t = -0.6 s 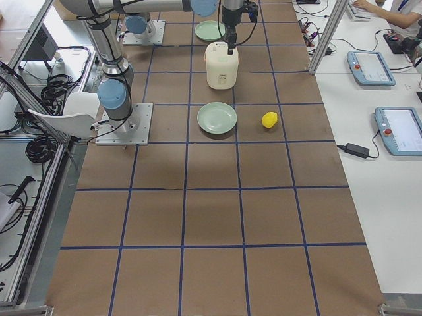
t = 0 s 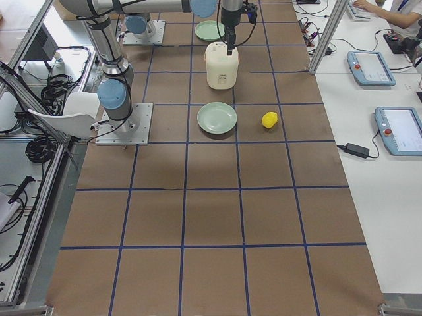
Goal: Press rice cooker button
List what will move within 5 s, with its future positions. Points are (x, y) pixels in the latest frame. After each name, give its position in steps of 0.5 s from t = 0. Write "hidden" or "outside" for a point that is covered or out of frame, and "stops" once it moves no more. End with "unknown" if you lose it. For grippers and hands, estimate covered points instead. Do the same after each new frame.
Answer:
cream rice cooker lid: (222, 53) (222, 53) (222, 53) (222, 53) (222, 53) (222, 53) (222, 52) (222, 52) (222, 51) (221, 42) (220, 33)

